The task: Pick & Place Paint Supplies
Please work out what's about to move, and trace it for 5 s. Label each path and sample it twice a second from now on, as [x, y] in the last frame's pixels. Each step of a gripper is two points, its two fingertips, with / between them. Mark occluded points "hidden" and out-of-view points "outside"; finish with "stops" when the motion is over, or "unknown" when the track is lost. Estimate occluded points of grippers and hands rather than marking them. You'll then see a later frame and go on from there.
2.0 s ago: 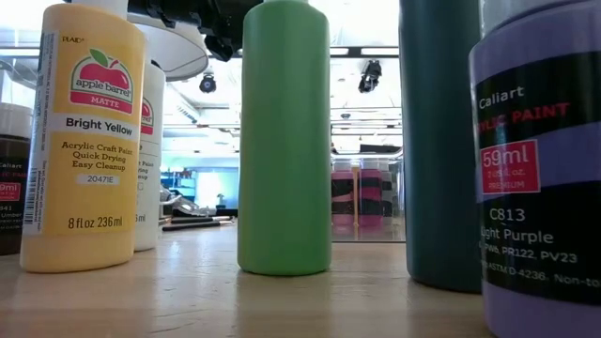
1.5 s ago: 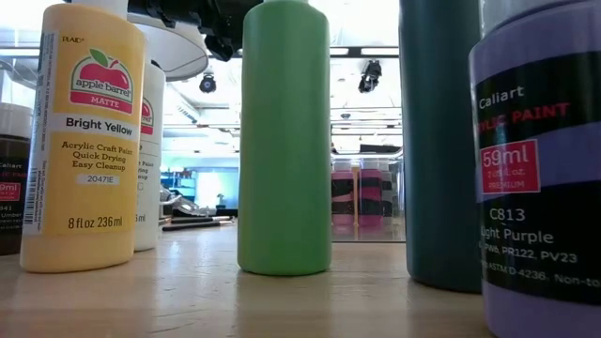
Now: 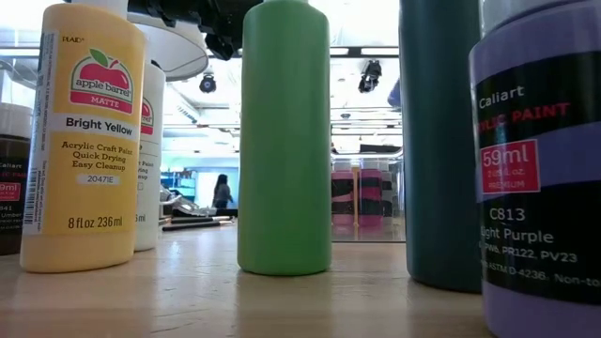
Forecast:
purple Apple Barrel paint bottle: [423, 56] [410, 95] [397, 134] [388, 161] [385, 170] [385, 169] [379, 167] stops
left gripper: [274, 45]/[269, 24] [274, 45]/[269, 24] [274, 44]/[269, 24] [274, 44]/[269, 23] [274, 42]/[268, 22] [273, 39]/[268, 19] [273, 39]/[267, 18] [272, 37]/[267, 16] [261, 26]/[254, 6] [228, 36]/[224, 11] [201, 42]/[206, 24]
right gripper: [434, 8]/[454, 13] [420, 43]/[440, 48] [406, 79]/[425, 83] [396, 105]/[414, 108] [393, 113]/[410, 115] [392, 113]/[411, 115] [395, 107]/[421, 108] [417, 75]/[445, 77] outside outside outside

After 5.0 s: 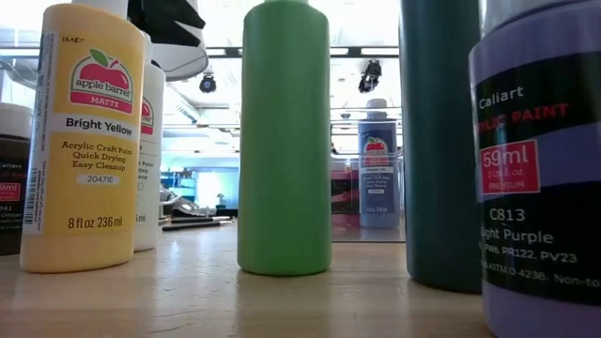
left gripper: [201, 42]/[206, 24] [208, 65]/[217, 56] [225, 102]/[236, 98] [234, 135]/[249, 129] [230, 158]/[244, 154] [224, 164]/[240, 161] [225, 161]/[241, 159] [224, 175]/[237, 174] [227, 192]/[239, 192] [225, 205]/[237, 207] [226, 211]/[236, 213]

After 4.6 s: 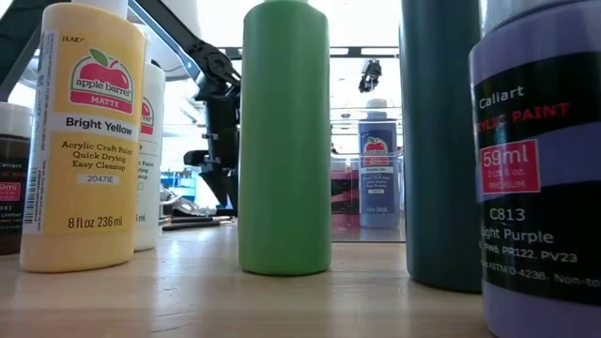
black paintbrush: [200, 220] [201, 220] [201, 220] [205, 218] [215, 213] hidden [327, 110] [353, 102] [351, 120] [350, 139] [351, 156]
left gripper: [224, 207]/[237, 210] [227, 212]/[236, 214] [229, 216]/[236, 217] [233, 218]/[238, 218] [251, 196]/[255, 196] [293, 128]/[298, 127] [339, 91]/[343, 88] [364, 66]/[368, 63] [355, 81]/[359, 77] [354, 102]/[358, 99] [356, 121]/[360, 118]

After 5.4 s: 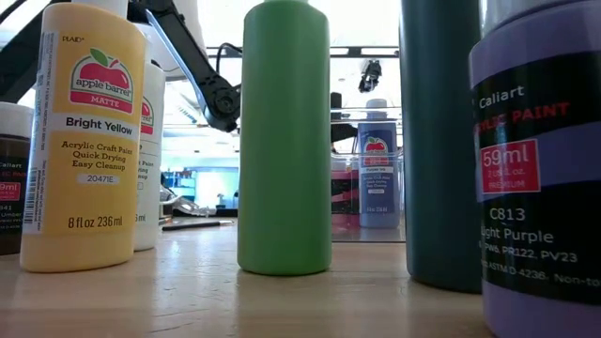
black paintbrush: [351, 166] [349, 185] stops
left gripper: [356, 134]/[360, 130] [353, 115]/[352, 106] [318, 84]/[328, 79] [278, 98]/[290, 94] [245, 127]/[260, 124] [237, 156]/[251, 155] [225, 189]/[239, 190] [224, 211]/[239, 209] [225, 220]/[240, 218] [228, 221]/[237, 220] [232, 214]/[238, 213]

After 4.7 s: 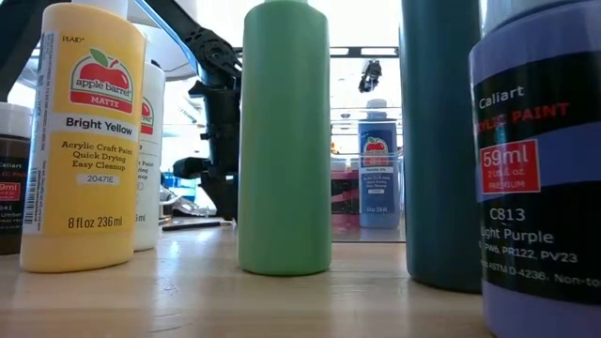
black paintbrush: [197, 225] [204, 216] [210, 207] [215, 199] hidden hidden [344, 90] [352, 127] [353, 143] [352, 164] [349, 183]
left gripper: [229, 222]/[236, 221] [233, 209]/[239, 208] [238, 196]/[243, 195] [249, 175]/[254, 174] [288, 117]/[292, 115] [322, 62]/[326, 58] [344, 50]/[347, 46] [354, 90]/[358, 87] [352, 107]/[355, 104] [354, 125]/[353, 115] [355, 116]/[345, 89]

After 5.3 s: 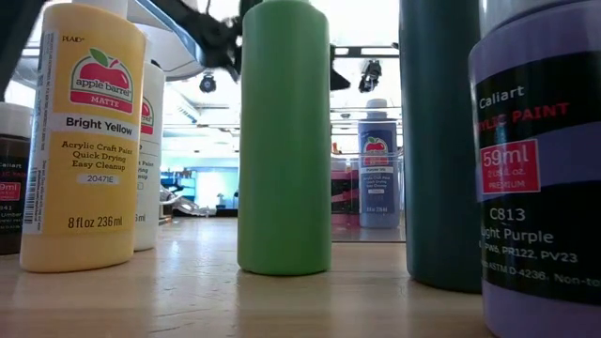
thin dark paintbrush: [154, 223] [154, 223] [154, 223] [154, 223] [154, 223] [154, 223] [154, 223] [154, 223] [154, 223] [172, 214] [183, 208]
left gripper: [350, 85]/[336, 51] [290, 112]/[285, 89] [230, 139]/[233, 128] [170, 166]/[181, 166] [165, 185]/[179, 186] [160, 205]/[176, 206] [158, 222]/[177, 223] [160, 223]/[177, 223] [168, 222]/[174, 223] [196, 210]/[201, 210] [212, 203]/[217, 203]

